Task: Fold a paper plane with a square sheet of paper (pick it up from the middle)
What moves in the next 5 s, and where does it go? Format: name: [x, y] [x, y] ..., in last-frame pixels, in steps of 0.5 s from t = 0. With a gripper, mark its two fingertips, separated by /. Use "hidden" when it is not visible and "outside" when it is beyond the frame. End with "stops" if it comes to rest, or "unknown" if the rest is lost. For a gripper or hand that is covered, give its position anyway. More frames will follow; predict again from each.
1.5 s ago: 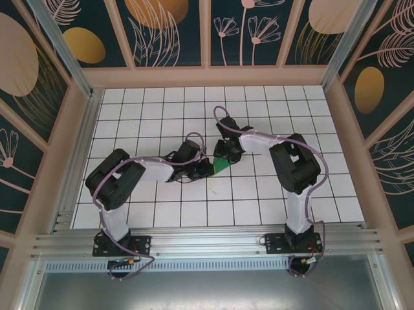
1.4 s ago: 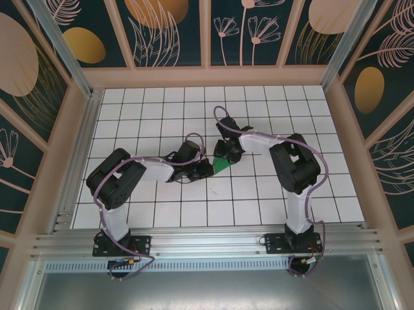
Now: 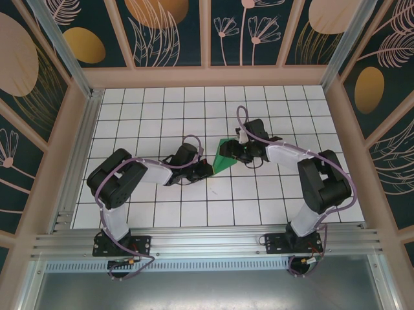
robot's right gripper: [221, 153]/[232, 157] [219, 155]/[223, 156] [217, 161]/[221, 162] [215, 160]/[219, 161] [214, 157]/[218, 158] [214, 152]/[218, 153] [213, 155]/[217, 156] stops

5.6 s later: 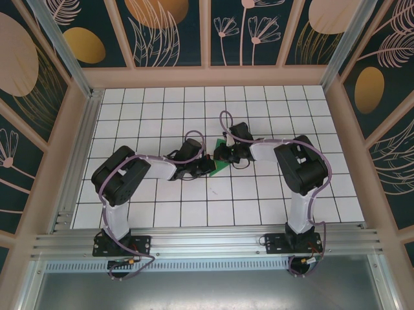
robot's right gripper: [214, 157]/[216, 158] [220, 148]/[222, 149] [216, 152]/[218, 153] [216, 158]/[218, 158] [223, 148]/[224, 148] [226, 139]/[227, 140] [234, 130]/[236, 131] [216, 156]/[216, 156] [215, 160]/[215, 161] [219, 156]/[219, 156] [226, 144]/[226, 144]

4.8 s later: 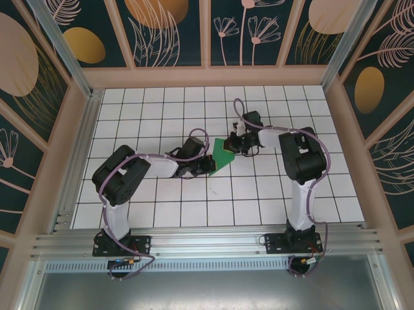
green folded paper: [222, 154] [222, 154] [221, 155] [220, 155] [220, 154] [245, 154] [261, 155] [249, 158] [234, 161] [234, 162] [226, 158]
robot's left gripper: [213, 169]/[214, 169] [213, 168]/[214, 168] [208, 157]/[215, 155] [196, 155]/[208, 151] [187, 154]/[203, 147] [166, 142]/[183, 133] [148, 127]/[166, 117] [131, 114]/[150, 102] [132, 116]/[151, 105] [144, 133]/[161, 122] [151, 142]/[167, 132]
robot's right gripper: [224, 148]/[224, 149] [236, 130]/[236, 130] [237, 135]/[246, 140] [220, 149]/[227, 154] [220, 149]/[221, 149] [242, 141]/[242, 141] [254, 144]/[255, 144] [238, 155]/[241, 154] [205, 149]/[217, 146] [235, 143]/[249, 145] [229, 149]/[233, 149]

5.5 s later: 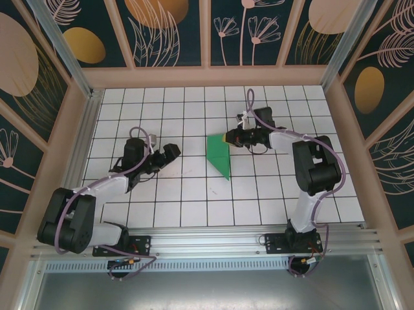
green folded paper: [219, 153] [209, 139] [203, 139] [201, 146] [198, 152] [196, 159] [196, 157] [196, 156] [197, 155] [196, 153] [197, 151]
robot's left gripper: [168, 160]/[180, 150] [190, 154]/[196, 148] [196, 144]/[197, 143] [194, 148]/[194, 148] [192, 161]/[192, 160] [190, 163]/[190, 163] [188, 163]/[192, 161] [193, 167]/[197, 164] [192, 170]/[196, 168] [193, 169]/[194, 169] [189, 166]/[190, 166]
robot's right gripper: [223, 140]/[223, 140] [215, 126]/[216, 126] [209, 125]/[209, 126] [218, 127]/[223, 135] [210, 150]/[213, 151] [201, 163]/[203, 163] [201, 165]/[202, 165] [201, 163]/[202, 164] [200, 161]/[201, 162] [200, 160]/[201, 161] [214, 142]/[216, 145]

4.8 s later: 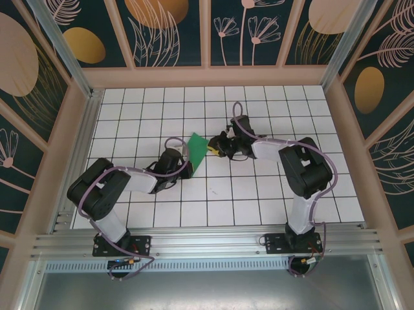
green folded paper: [195, 152] [201, 150] [208, 148] [207, 150] [208, 150] stops
robot's left gripper: [190, 167]/[191, 167] [189, 165]/[189, 165] [195, 163]/[195, 163] [195, 163]/[195, 163] [195, 163]/[195, 163] [195, 163]/[195, 163] [195, 162]/[196, 163] [195, 163]/[196, 164] [195, 164]/[196, 164] [192, 162]/[199, 166] [191, 162]/[205, 168]
robot's right gripper: [207, 147]/[210, 150] [215, 142]/[219, 147] [208, 137]/[216, 146] [195, 139]/[205, 147] [200, 144]/[205, 148] [204, 145]/[206, 146] [205, 145]/[207, 146] [204, 145]/[207, 146] [202, 147]/[206, 149] [204, 148]/[205, 149] [207, 146]/[208, 147]

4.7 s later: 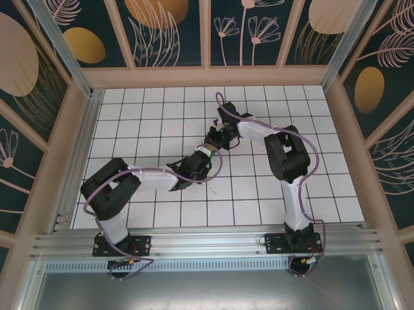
robot's left gripper: [192, 163]/[203, 169] [185, 163]/[201, 168] [184, 165]/[196, 162] [198, 165]/[205, 163] [204, 168]/[209, 167] [205, 168]/[207, 167] [205, 168]/[205, 168] [202, 169]/[203, 170] stops
robot's right gripper: [205, 147]/[206, 148] [207, 148]/[208, 149] [210, 148]/[211, 148] [212, 147]/[212, 147] [211, 146]/[212, 146] [212, 146]/[212, 146] [214, 147]/[214, 147] [212, 145]/[217, 148] [209, 143]/[218, 150] [203, 140]/[214, 149] [199, 148]/[207, 153]

